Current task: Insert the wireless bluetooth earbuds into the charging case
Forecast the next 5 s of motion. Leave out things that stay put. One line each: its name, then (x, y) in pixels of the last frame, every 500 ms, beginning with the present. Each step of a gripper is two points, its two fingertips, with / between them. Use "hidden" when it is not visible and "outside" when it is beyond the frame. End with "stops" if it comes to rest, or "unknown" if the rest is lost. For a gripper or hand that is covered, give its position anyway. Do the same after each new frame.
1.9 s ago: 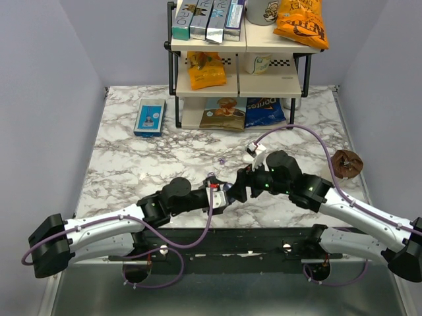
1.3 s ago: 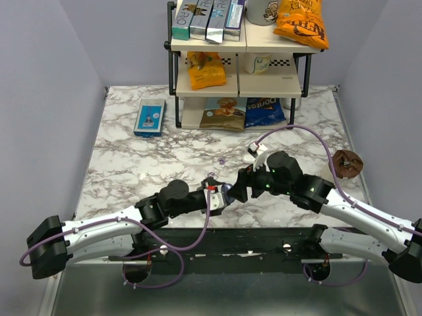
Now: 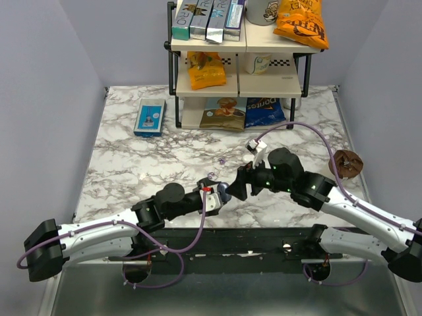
lavender charging case: (224, 192) (225, 193) (225, 193) (225, 192) (226, 190) (226, 189) (226, 189) (228, 190) (232, 190) (240, 188) (246, 182)
robot's left gripper: (222, 184)/(227, 201) (224, 185)/(229, 203) (224, 183)/(229, 201) (223, 183)/(228, 201) (222, 183)/(228, 200) (222, 182)/(227, 200) (222, 181)/(228, 199) (223, 182)/(229, 200) (222, 176)/(231, 199) (213, 172)/(227, 193) (224, 172)/(234, 192)
robot's right gripper: (226, 190)/(238, 180) (225, 192)/(237, 182) (227, 189)/(239, 180) (229, 188)/(242, 179) (231, 187)/(244, 179) (234, 188)/(247, 179) (230, 189)/(240, 181) (229, 186)/(233, 183) (235, 184)/(236, 183) (242, 182)/(243, 180) (248, 169)/(249, 167)

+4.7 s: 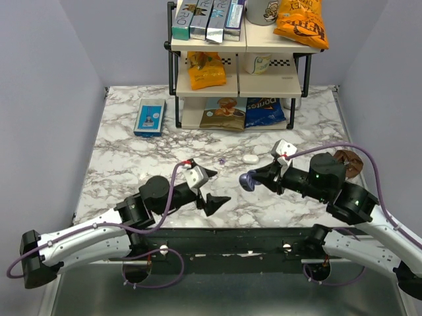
lavender charging case: (248, 181) (244, 183) (241, 188) (239, 192) (239, 192) (239, 192) (237, 191) (230, 186) (217, 182) (207, 178) (199, 174)
robot's left gripper: (219, 174)/(231, 196) (222, 180)/(229, 201) (237, 186)/(238, 205) (239, 188)/(239, 203) (239, 190)/(239, 202) (239, 192)/(240, 203) (240, 195)/(240, 201) (239, 192)/(239, 199) (215, 183)/(218, 188) (202, 176)/(206, 181) (202, 177)/(206, 182)
robot's right gripper: (252, 174)/(253, 172) (248, 174)/(249, 171) (242, 184)/(243, 182) (240, 186)/(240, 183) (239, 186)/(240, 183) (238, 186)/(239, 183) (237, 186)/(238, 184) (237, 190)/(242, 174) (251, 150)/(265, 146) (227, 168)/(237, 165) (217, 161)/(226, 159)

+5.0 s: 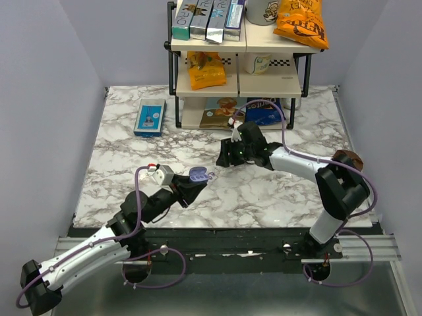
small purple earbud: hidden hidden (219, 157) (215, 157) (211, 161) hidden hidden hidden hidden hidden hidden
robot's right gripper: (217, 163)/(226, 161) (223, 157)/(230, 155) (222, 161)/(229, 160) (220, 161)/(228, 159) (208, 158)/(216, 154) (204, 165)/(211, 160) (205, 164)/(212, 159) (207, 163)/(212, 159) (209, 162)/(210, 161) (220, 161)/(220, 161) (237, 182)/(237, 182)

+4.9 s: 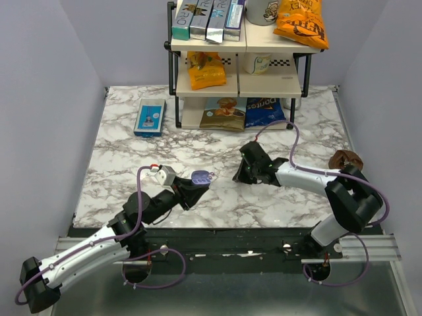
robot's right gripper: (235, 179)/(235, 179) (235, 183)/(241, 185) (234, 174)/(244, 174) (239, 188)/(244, 184) (237, 188)/(243, 183) (240, 189)/(244, 185) (238, 186)/(242, 183) (237, 183)/(238, 182) (226, 172)/(227, 172) (233, 174)/(234, 175) (237, 174)/(240, 177)

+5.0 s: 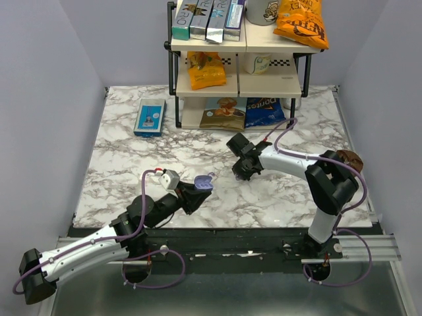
robot's right gripper: (237, 174)/(239, 176) (237, 169)/(246, 177) (231, 168)/(243, 164) (235, 184)/(242, 179) (236, 184)/(242, 180) (237, 185)/(243, 181) (236, 181)/(241, 178) (235, 177)/(236, 176) (232, 177)/(232, 177) (223, 174)/(228, 173) (229, 176)/(238, 173)

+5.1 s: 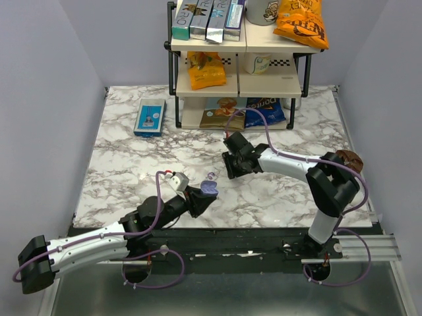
robot's right gripper: (229, 176)/(237, 173) (232, 175)/(234, 175) (222, 175)/(222, 175) (228, 171)/(235, 168) (230, 173)/(237, 170) (231, 172)/(237, 169) (231, 167)/(232, 167) (234, 167)/(234, 167) (228, 163)/(237, 160) (226, 165)/(236, 162) (225, 170)/(235, 168)

